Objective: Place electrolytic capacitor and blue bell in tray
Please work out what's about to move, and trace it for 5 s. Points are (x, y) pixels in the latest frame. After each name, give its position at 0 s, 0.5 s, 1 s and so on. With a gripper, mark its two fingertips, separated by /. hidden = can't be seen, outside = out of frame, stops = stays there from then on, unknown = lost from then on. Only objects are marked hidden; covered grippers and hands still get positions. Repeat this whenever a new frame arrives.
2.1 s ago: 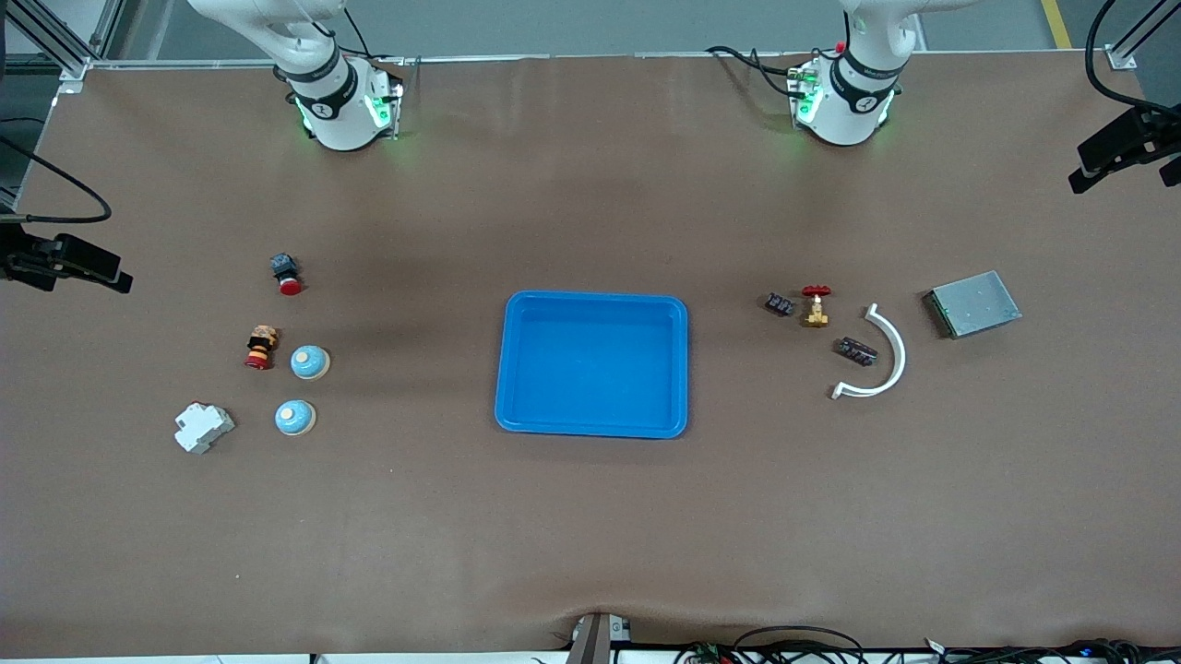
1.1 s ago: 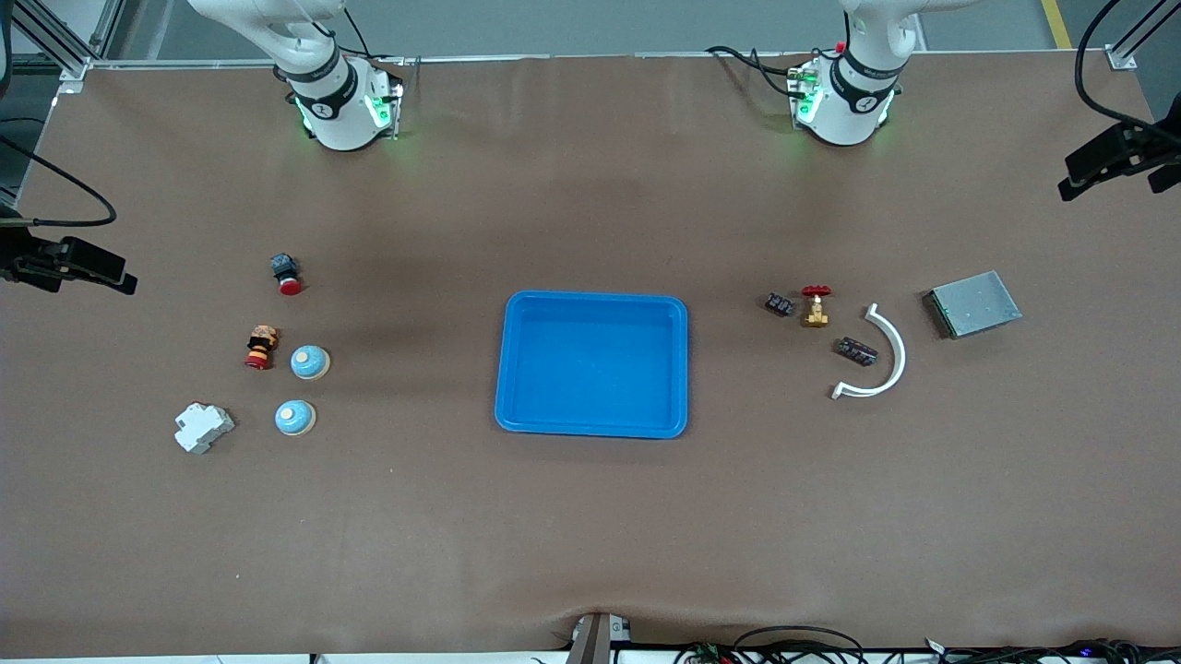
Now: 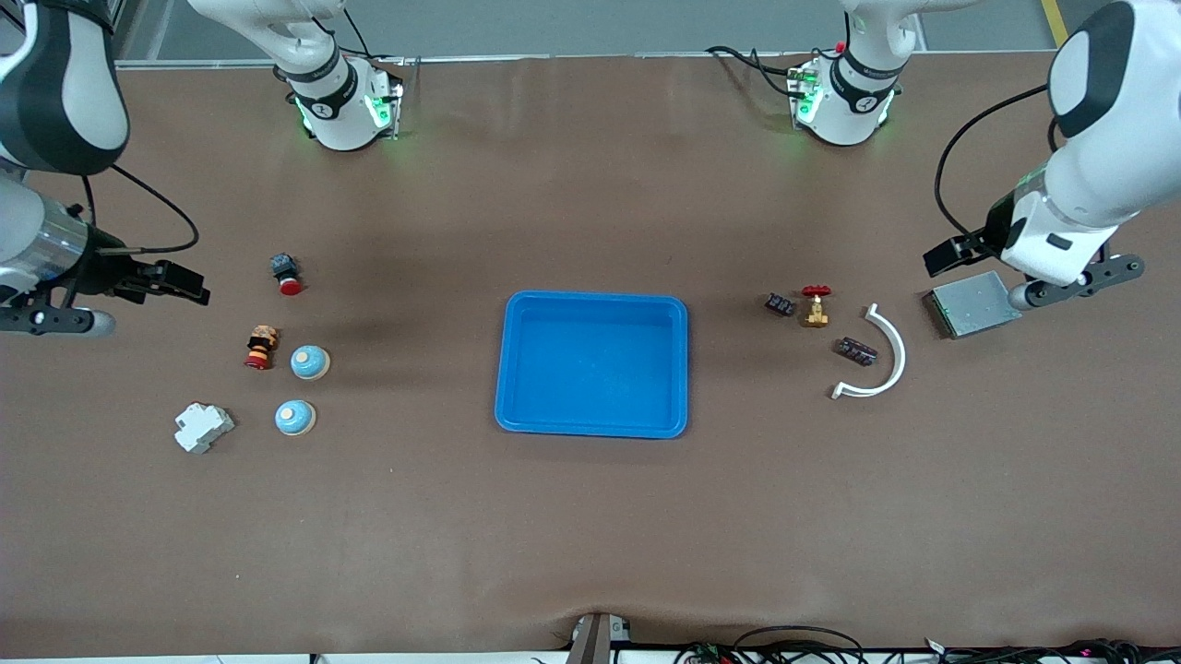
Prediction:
blue bell: (310, 361) (310, 361) (310, 361) (310, 361) (310, 361) (310, 361) (310, 361) (316, 360) (349, 353) (408, 342) (473, 334)
robot's left gripper: (933, 272)/(994, 252) (893, 277)/(949, 255) (879, 281)/(931, 261) (870, 280)/(919, 261) (845, 290)/(890, 266) (804, 302)/(840, 270) (782, 315)/(806, 277) (776, 315)/(796, 274) (772, 316)/(791, 276) (779, 316)/(795, 280) (780, 316)/(787, 301)
robot's right gripper: (146, 298)/(205, 299) (199, 318)/(252, 319) (237, 344)/(287, 345) (259, 366)/(307, 366) (273, 370)/(320, 370) (282, 369)/(327, 369) (285, 369)/(330, 368) (302, 368)/(334, 368) (334, 356)/(366, 359) (386, 344)/(418, 351) (462, 329)/(493, 340)

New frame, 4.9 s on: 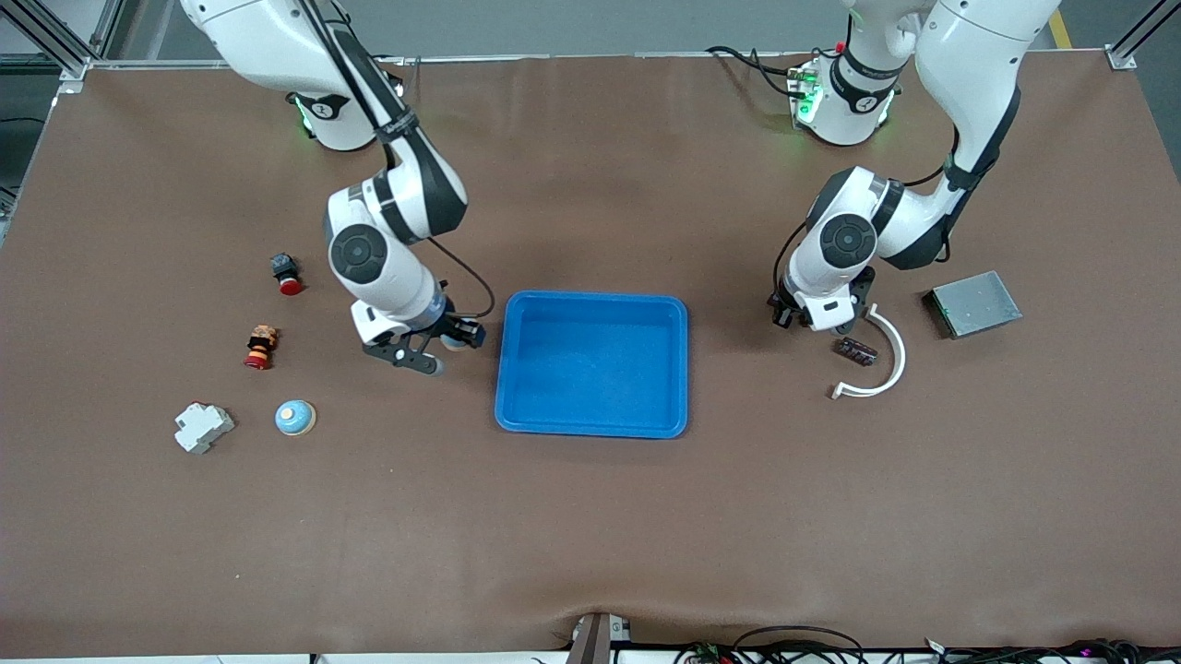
blue bell: (456, 334) (517, 334) (552, 338) stops
small black electrolytic capacitor: (781, 304) (774, 327) (712, 343) (686, 342) (661, 341) stops
robot's left gripper: (781, 313)/(788, 297) (776, 338)/(782, 323) (712, 356)/(716, 339) (658, 358)/(662, 341) (658, 349)/(661, 333) (657, 353)/(661, 323) (682, 371)/(688, 322) (803, 387)/(820, 336) (856, 370)/(877, 323) stops
robot's right gripper: (444, 332)/(475, 342) (503, 330)/(533, 343) (537, 332)/(566, 346) (539, 331)/(566, 345) (532, 329)/(568, 349) (534, 324)/(574, 346) (503, 342)/(548, 362) (404, 387)/(455, 399) (338, 395)/(389, 398) (268, 405)/(319, 402) (254, 420)/(305, 415)

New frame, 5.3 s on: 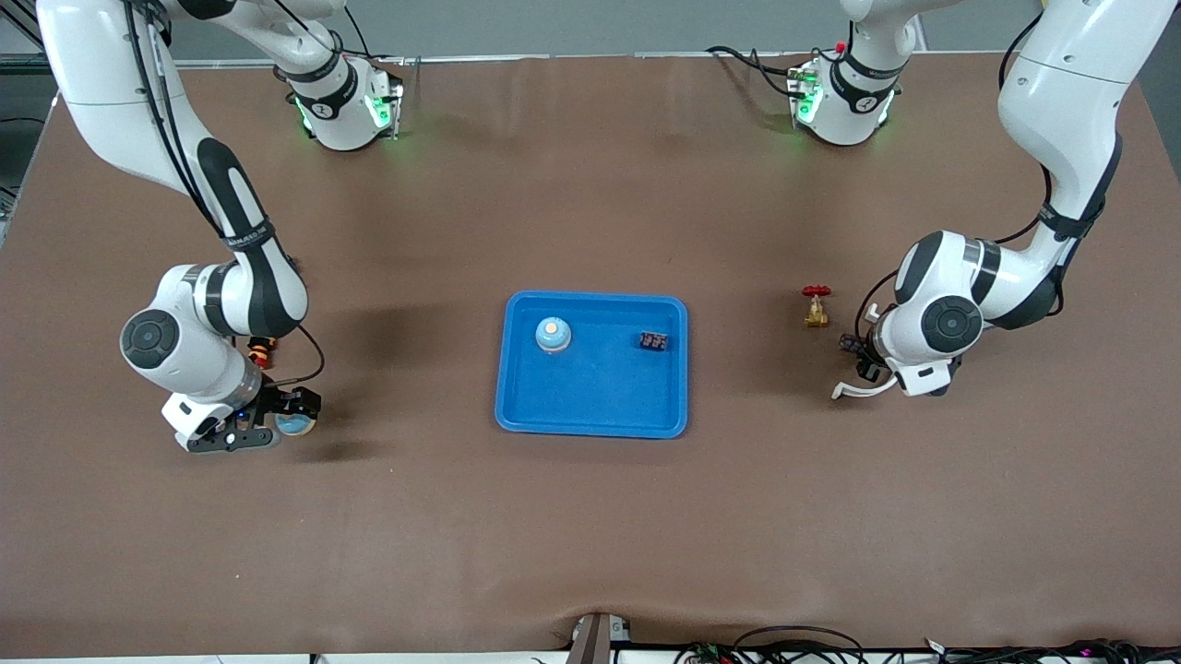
blue bell: (295, 417) (295, 417) (295, 417) (298, 417) (314, 418) (371, 411) (455, 395) (505, 387) (533, 384) (541, 383) (544, 381)
larger black electrolytic capacitor: (858, 347) (831, 359) (759, 366) (692, 369) (667, 373) (657, 375) stops
robot's left gripper: (865, 358)/(874, 338) (844, 370)/(851, 354) (775, 383)/(781, 365) (693, 386)/(697, 367) (672, 385)/(675, 367) (665, 385)/(668, 368) (660, 391)/(663, 370) (683, 429)/(688, 379) (759, 423)/(781, 370) (852, 408)/(891, 359) (935, 395)/(986, 353)
robot's right gripper: (263, 420)/(312, 415) (268, 420)/(316, 414) (270, 419)/(318, 413) (280, 419)/(314, 415) (292, 419)/(324, 415) (355, 407)/(389, 411) (441, 387)/(473, 398) (502, 372)/(531, 387) (524, 372)/(552, 389) (535, 367)/(562, 385) (535, 367)/(562, 385)

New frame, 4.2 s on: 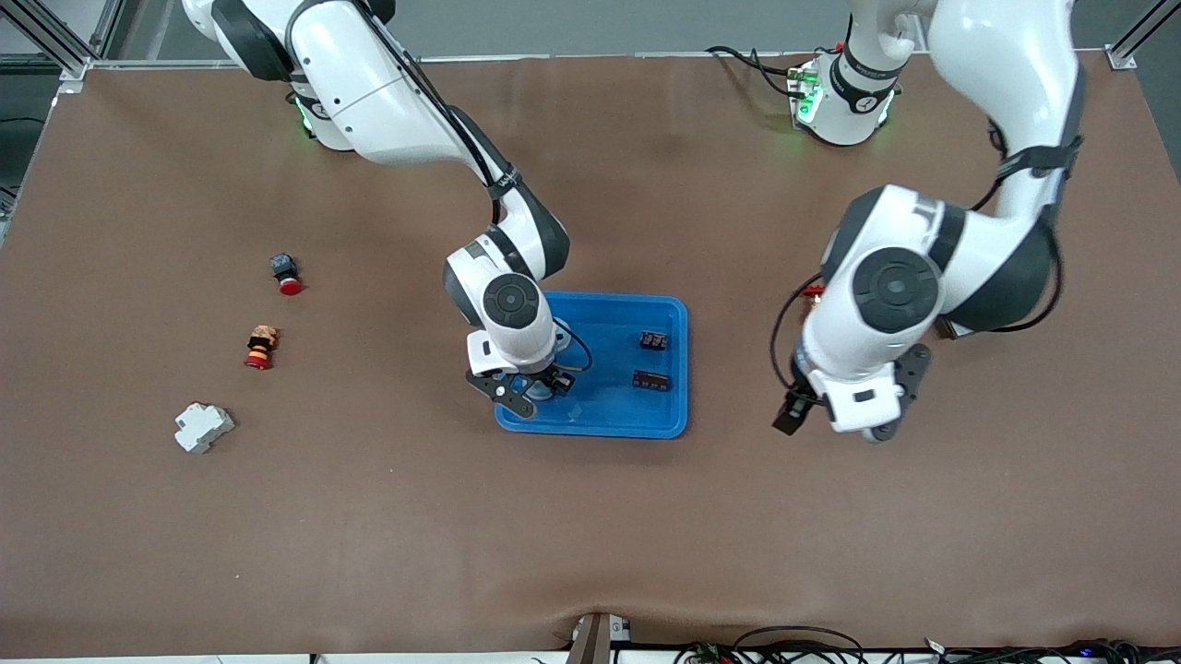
robot's left gripper: (789, 418)/(818, 365) (876, 405)/(919, 357) (952, 390)/(1005, 350) (957, 382)/(1012, 344) (976, 370)/(1036, 333) (994, 337)/(1063, 304) (1013, 304)/(1091, 275) (1053, 242)/(1138, 225) (1039, 222)/(1124, 209) (1027, 212)/(1109, 203) (1028, 206)/(1110, 197)
robot's right gripper: (528, 371)/(555, 388) (535, 367)/(562, 384) (535, 367)/(563, 385) (530, 367)/(569, 393) (511, 369)/(556, 390) (459, 387)/(508, 404) (403, 390)/(458, 403) (279, 401)/(338, 401) (174, 377)/(236, 376) (116, 354)/(183, 354) (55, 322)/(126, 324)

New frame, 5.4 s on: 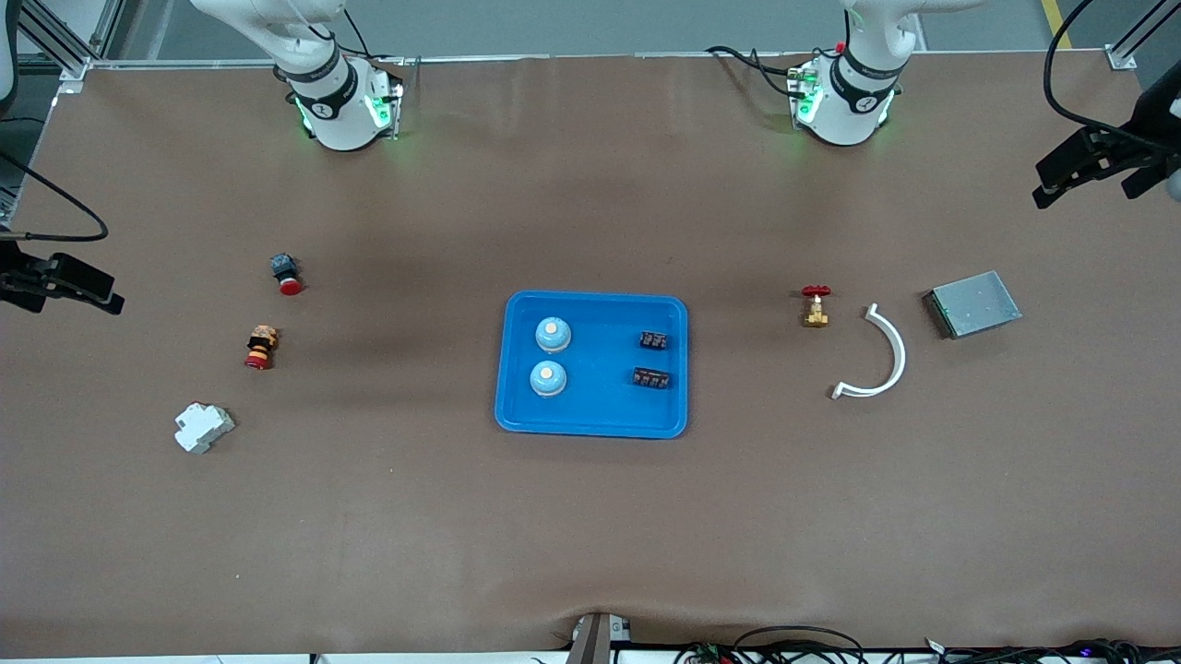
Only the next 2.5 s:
robot's right gripper: (47, 307)/(119, 308) (56, 284)/(127, 285) (46, 274)/(117, 276) stops

